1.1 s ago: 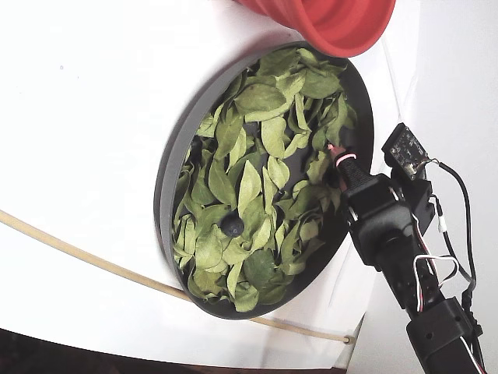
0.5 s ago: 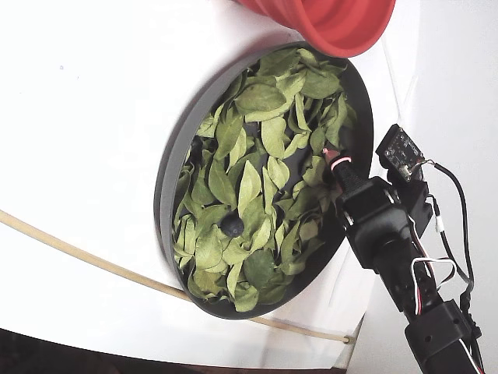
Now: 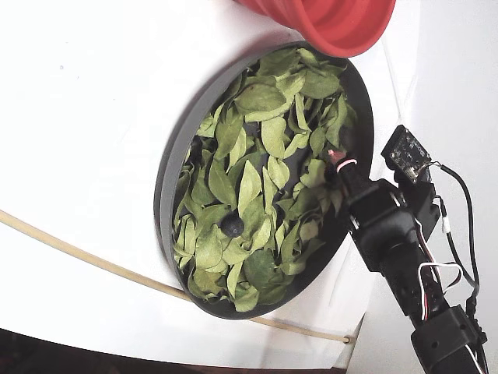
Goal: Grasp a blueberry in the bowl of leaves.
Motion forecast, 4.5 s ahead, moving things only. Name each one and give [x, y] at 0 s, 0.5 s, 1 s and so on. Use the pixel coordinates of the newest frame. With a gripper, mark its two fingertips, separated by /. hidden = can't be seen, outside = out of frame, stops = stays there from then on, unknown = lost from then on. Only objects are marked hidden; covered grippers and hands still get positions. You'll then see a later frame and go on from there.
black gripper with pink fingertips: [331, 152]/[337, 189] [335, 160]/[341, 196] [339, 165]/[344, 199] [337, 164]/[341, 199] [328, 163]/[334, 199] [326, 163]/[331, 197] [327, 164]/[330, 196] stops

